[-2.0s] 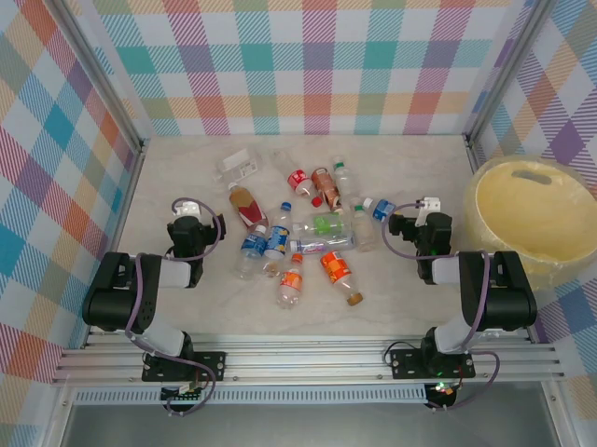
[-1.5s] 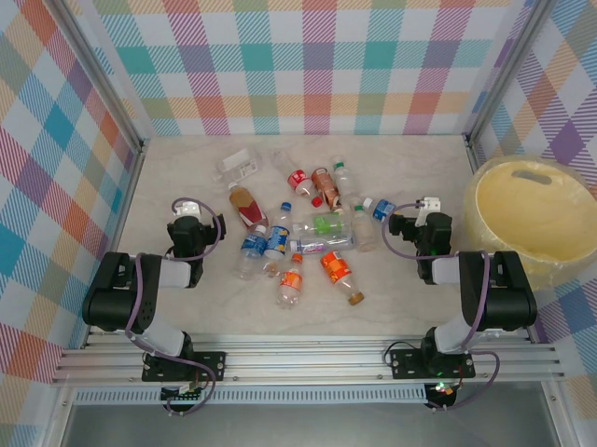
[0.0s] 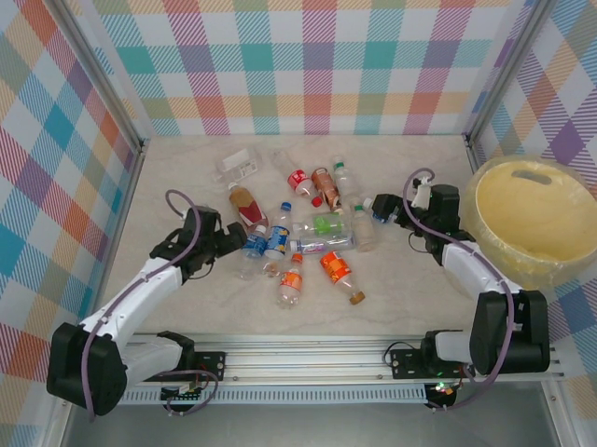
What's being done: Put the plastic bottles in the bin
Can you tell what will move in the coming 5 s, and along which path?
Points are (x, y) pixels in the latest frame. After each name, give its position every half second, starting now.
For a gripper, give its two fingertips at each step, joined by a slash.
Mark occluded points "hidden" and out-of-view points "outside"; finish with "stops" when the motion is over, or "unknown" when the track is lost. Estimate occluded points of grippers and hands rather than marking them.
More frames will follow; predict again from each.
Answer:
blue-label water bottle with white cap: (251, 251) (252, 251) (255, 248) (257, 244) (248, 242) (254, 222) (299, 198) (318, 190) (322, 189) hidden hidden
robot's left gripper: (207, 241)/(238, 230) (227, 261)/(253, 262) (229, 259)/(256, 262) (235, 253)/(263, 258) (235, 251)/(254, 254) (248, 229)/(265, 230) (301, 207)/(311, 209) (323, 201)/(331, 205) (326, 199)/(340, 207) (299, 193)/(323, 197) (288, 197)/(316, 199)
robot's right gripper: (377, 199)/(401, 206) (364, 205)/(384, 215) (358, 206)/(378, 215) (357, 205)/(378, 213) (357, 204)/(379, 211) (341, 192)/(361, 194) (323, 173)/(337, 173) (312, 184)/(322, 186) (325, 178)/(336, 180) (450, 123)/(477, 126) (525, 159)/(553, 170)

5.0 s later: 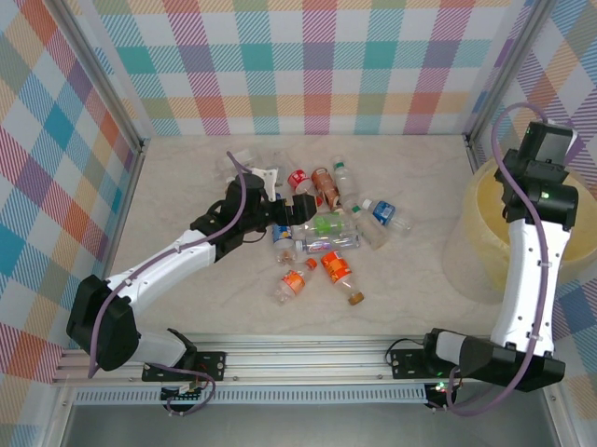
orange-label bottle with gold cap: (341, 277) (341, 277) (341, 277) (341, 277) (341, 277) (341, 277) (341, 277) (341, 277) (348, 269) (374, 247) (425, 208)
yellow bin: (530, 222) (525, 221) (509, 217) stops
robot's left gripper: (288, 197)/(315, 199) (285, 198)/(314, 200) (278, 201)/(308, 202) (253, 207)/(286, 202) (238, 220)/(269, 208) (229, 225)/(259, 210) (227, 234)/(255, 218) (227, 236)/(255, 220) (240, 230)/(268, 218) (245, 229)/(272, 217) (248, 227)/(275, 217)
robot's right gripper: (523, 164)/(551, 175) (490, 179)/(513, 190) (471, 168)/(494, 181) (477, 163)/(511, 183) (388, 161)/(421, 162) (336, 230)/(364, 224) (326, 267)/(347, 260) (327, 264)/(342, 258) (338, 251)/(353, 246) (347, 235)/(362, 232) (401, 156)/(420, 155)

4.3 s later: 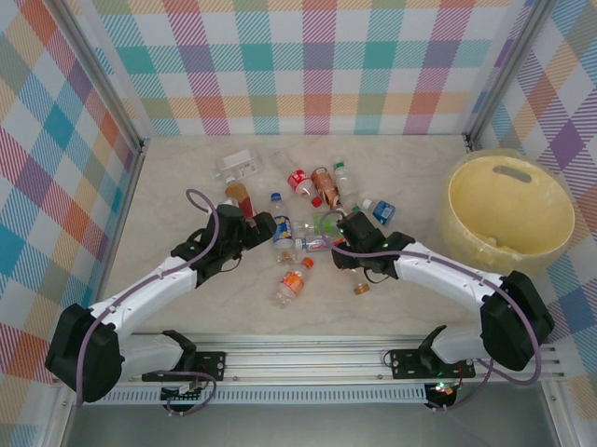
orange-label bottle with gold cap: (350, 264) (401, 226) (452, 187) (504, 149) (498, 194) (482, 220) (478, 229) (477, 231) (476, 230) hidden hidden
robot's left gripper: (241, 230)/(269, 218) (247, 227)/(274, 216) (248, 228)/(276, 218) (251, 226)/(279, 217) (258, 226)/(286, 221) (259, 250)/(289, 250) (266, 270)/(298, 277) (266, 273)/(297, 282) (267, 274)/(298, 285) (282, 282)/(310, 299) (276, 280)/(300, 295)
robot's right gripper: (341, 251)/(355, 246) (371, 189)/(388, 187) (442, 134)/(462, 135) (510, 133)/(533, 139) (499, 184)/(518, 188) (481, 205)/(500, 211) (479, 194)/(511, 207) (468, 175)/(506, 194) (395, 161)/(427, 161) (360, 168)/(392, 165) (359, 168)/(390, 165)

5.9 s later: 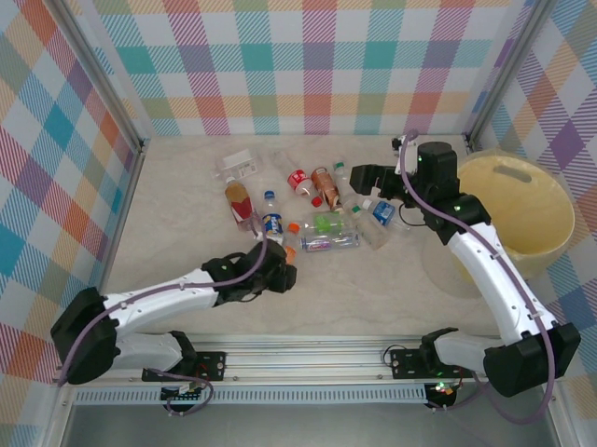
orange soda bottle with orange cap: (287, 255) (303, 217) (320, 178) (336, 173) (347, 177) (365, 176) (402, 165) hidden hidden hidden hidden
robot's left gripper: (275, 264)/(292, 268) (298, 206)/(310, 207) (328, 185)/(335, 185) (347, 189)/(351, 191) (349, 191)/(356, 194) (330, 188)/(346, 193) (289, 188)/(314, 185) (278, 195)/(306, 190) (274, 201)/(304, 193) (279, 203)/(308, 195) (279, 204)/(308, 195)
robot's right gripper: (355, 170)/(385, 170) (345, 167)/(371, 170) (332, 157)/(347, 161) (328, 159)/(338, 162) (335, 158)/(343, 159) (356, 160)/(370, 162) (397, 145)/(417, 146) (472, 147)/(497, 150) (499, 180)/(523, 185) (521, 206)/(544, 210) (528, 208)/(557, 212)

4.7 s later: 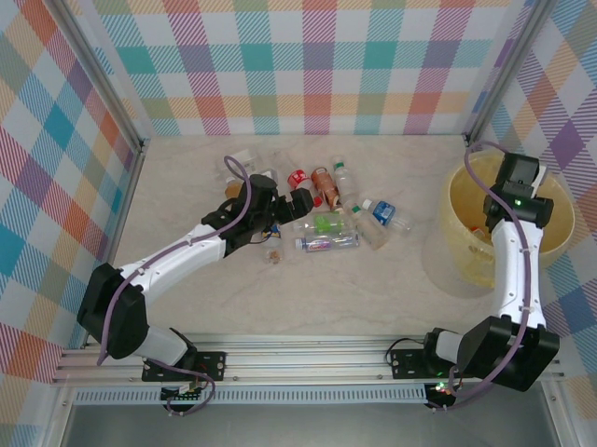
red and gold tea bottle: (241, 203) (241, 203) (241, 203) (241, 203) (241, 203) (241, 203) (241, 203) (241, 203) (240, 203) (253, 198) (283, 187)
robot's left gripper: (279, 204)/(308, 195) (279, 204)/(307, 195) (271, 207)/(301, 197) (259, 215)/(288, 203) (239, 223)/(268, 207) (219, 212)/(249, 196) (225, 210)/(254, 199) (230, 213)/(255, 203) (232, 215)/(252, 207) (228, 206)/(247, 199) (257, 191)/(275, 189)
robot's right gripper: (524, 207)/(547, 211) (530, 207)/(562, 213) (519, 201)/(558, 209) (483, 171)/(529, 183) (402, 152)/(439, 155) (347, 167)/(377, 161) (351, 169)/(381, 164) (353, 169)/(384, 165) (352, 170)/(382, 166) (352, 171)/(382, 167) (341, 173)/(368, 173)

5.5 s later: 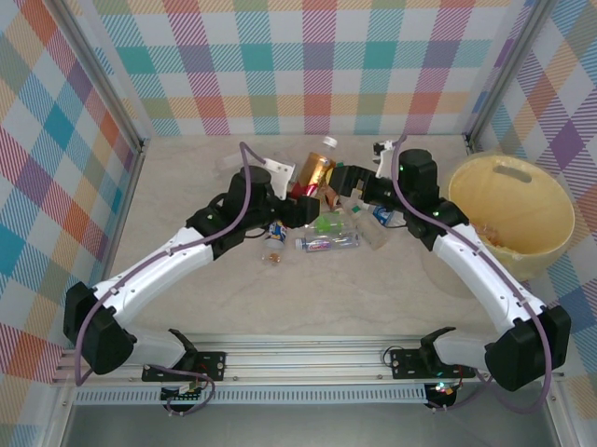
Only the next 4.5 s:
red and gold tea bottle: (312, 177) (328, 186) (334, 189) (344, 192) (370, 188) (420, 174) (469, 160) (489, 194) hidden (487, 221)
robot's left gripper: (300, 190)/(319, 198) (315, 195)/(334, 207) (321, 197)/(339, 209) (316, 190)/(344, 209) (264, 176)/(300, 181) (230, 190)/(266, 180) (229, 196)/(264, 186) (228, 200)/(263, 190) stops
robot's right gripper: (330, 173)/(353, 177) (326, 172)/(348, 179) (330, 172)/(344, 178) (337, 172)/(352, 177) (356, 172)/(376, 174) (391, 149)/(416, 146) (469, 129)/(500, 132) (494, 167)/(524, 171) (509, 189)/(541, 192) (503, 191)/(547, 196)

